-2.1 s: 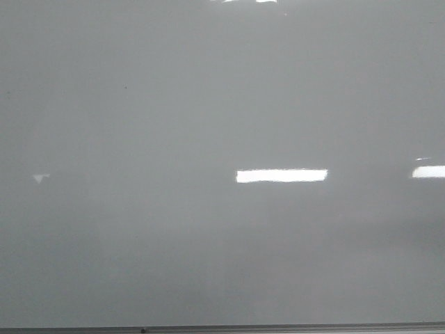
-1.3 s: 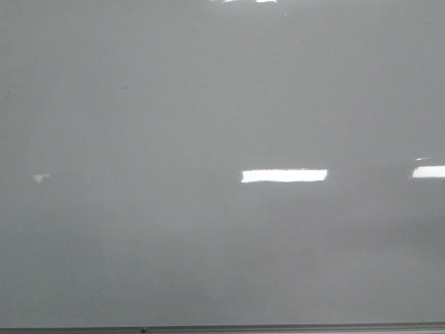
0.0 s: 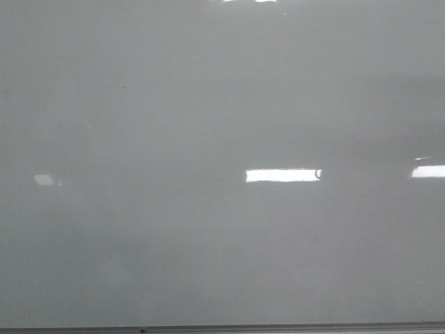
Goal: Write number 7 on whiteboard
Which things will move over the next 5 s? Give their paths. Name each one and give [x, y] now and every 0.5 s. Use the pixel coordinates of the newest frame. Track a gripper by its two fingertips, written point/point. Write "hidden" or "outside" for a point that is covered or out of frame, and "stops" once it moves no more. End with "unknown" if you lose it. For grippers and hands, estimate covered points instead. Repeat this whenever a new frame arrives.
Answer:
black whiteboard marker with red taped attachment: hidden hidden hidden hidden hidden [73, 78] [104, 61] [122, 52] [137, 54] [176, 40] [202, 30]
left gripper: outside outside outside outside outside [60, 136]/[73, 118] [88, 136]/[104, 113] [104, 131]/[122, 106] [100, 121]/[117, 66] outside outside
right gripper: outside outside outside outside outside outside [228, 40]/[168, 6] [183, 38]/[153, 16] [172, 39]/[158, 26] [207, 26]/[196, 17] [218, 17]/[216, 16]

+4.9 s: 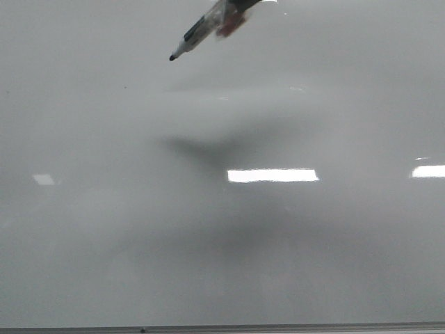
black whiteboard marker with red taped attachment: [218, 17] [163, 68] [209, 81] [177, 155] [50, 92] hidden hidden hidden hidden hidden hidden
right gripper: [237, 6]/[232, 1] [170, 51]/[177, 59] [218, 63]/[226, 71] [184, 136]/[194, 146] [79, 78]/[71, 71] [11, 70]/[7, 55] outside outside outside outside outside

